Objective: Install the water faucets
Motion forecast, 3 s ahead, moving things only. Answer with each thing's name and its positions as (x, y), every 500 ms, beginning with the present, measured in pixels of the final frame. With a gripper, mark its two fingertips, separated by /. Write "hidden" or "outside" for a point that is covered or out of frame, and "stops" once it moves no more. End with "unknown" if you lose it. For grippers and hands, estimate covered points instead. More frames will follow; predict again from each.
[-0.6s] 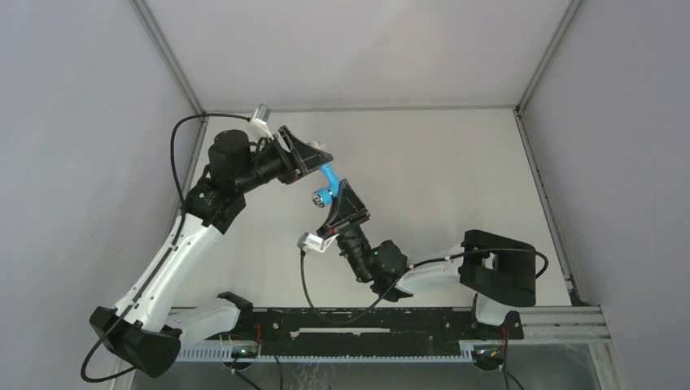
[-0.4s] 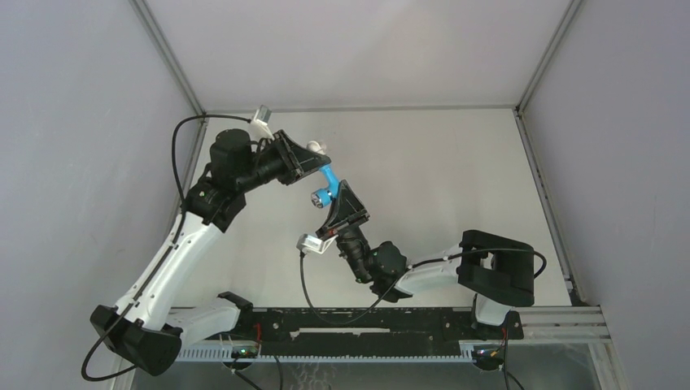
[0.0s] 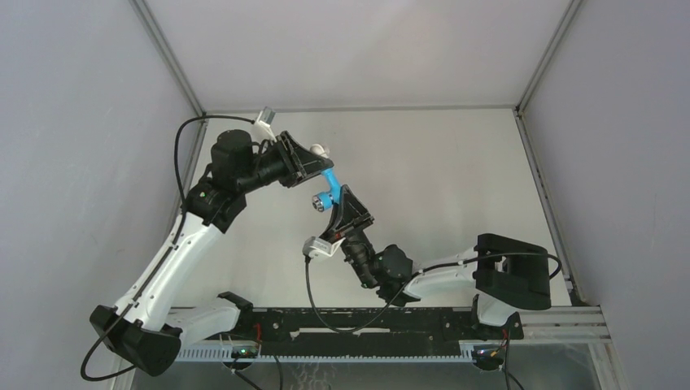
blue faucet with white fitting: (327, 182) (341, 179) (359, 171) (360, 164) (358, 161) stops
robot's left gripper: (325, 166)/(331, 162) (332, 158)/(338, 154) (357, 160)/(363, 156) (358, 148)/(365, 144) (343, 154)/(363, 142) (292, 154)/(320, 148) (254, 183)/(285, 178)
robot's right gripper: (336, 191)/(340, 187) (329, 222)/(346, 203) (382, 199)/(416, 184) (407, 204)/(442, 196) (410, 198)/(445, 193) (416, 188)/(450, 190) (411, 189)/(445, 189)

